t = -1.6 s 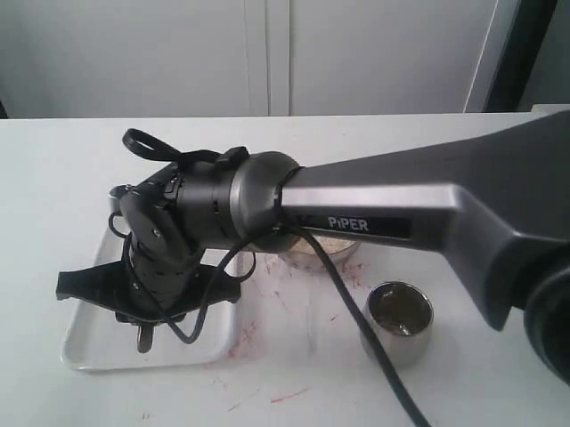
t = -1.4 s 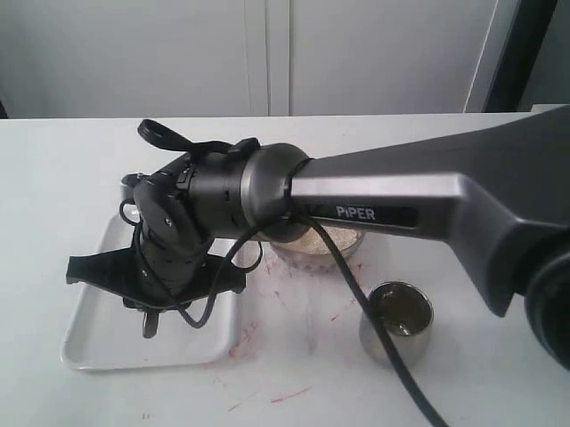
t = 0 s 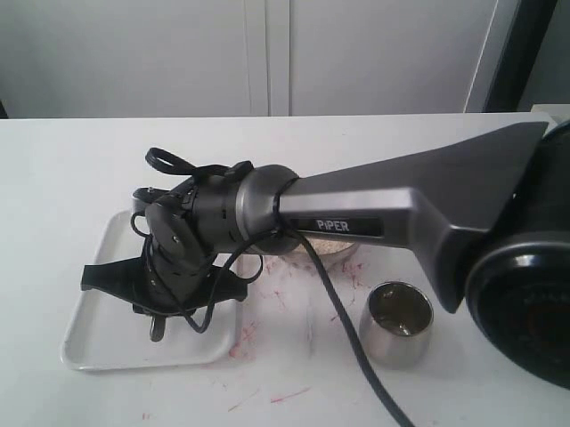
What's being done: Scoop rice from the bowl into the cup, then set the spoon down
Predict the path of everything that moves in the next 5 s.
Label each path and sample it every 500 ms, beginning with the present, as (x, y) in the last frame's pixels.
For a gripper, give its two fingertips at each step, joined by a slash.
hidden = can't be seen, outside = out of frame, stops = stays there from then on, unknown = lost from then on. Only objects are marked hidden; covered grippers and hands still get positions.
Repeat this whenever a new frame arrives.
brown wooden spoon: (154, 275) (156, 278) (157, 281) (156, 283) (149, 286) stops
robot's right gripper: (150, 310)/(166, 311) (151, 312)/(167, 313) (154, 318)/(170, 319) (152, 317)/(171, 318) (143, 316)/(177, 318) (108, 247)/(144, 252) (102, 124)/(102, 124) outside outside stops

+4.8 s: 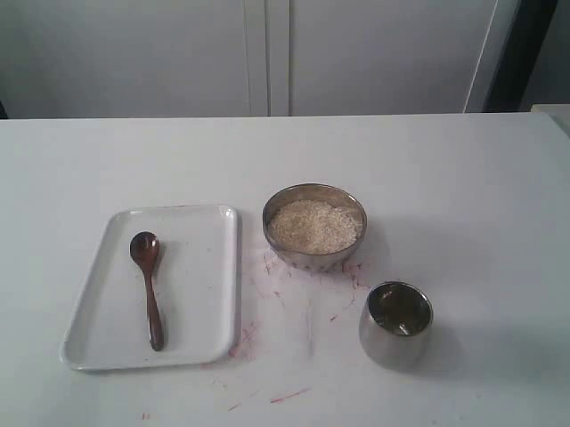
robot's right gripper: outside outside (526, 340)/(526, 339) (485, 372)/(485, 372) (468, 407)/(468, 407) outside outside outside (529, 371)/(530, 371) outside outside

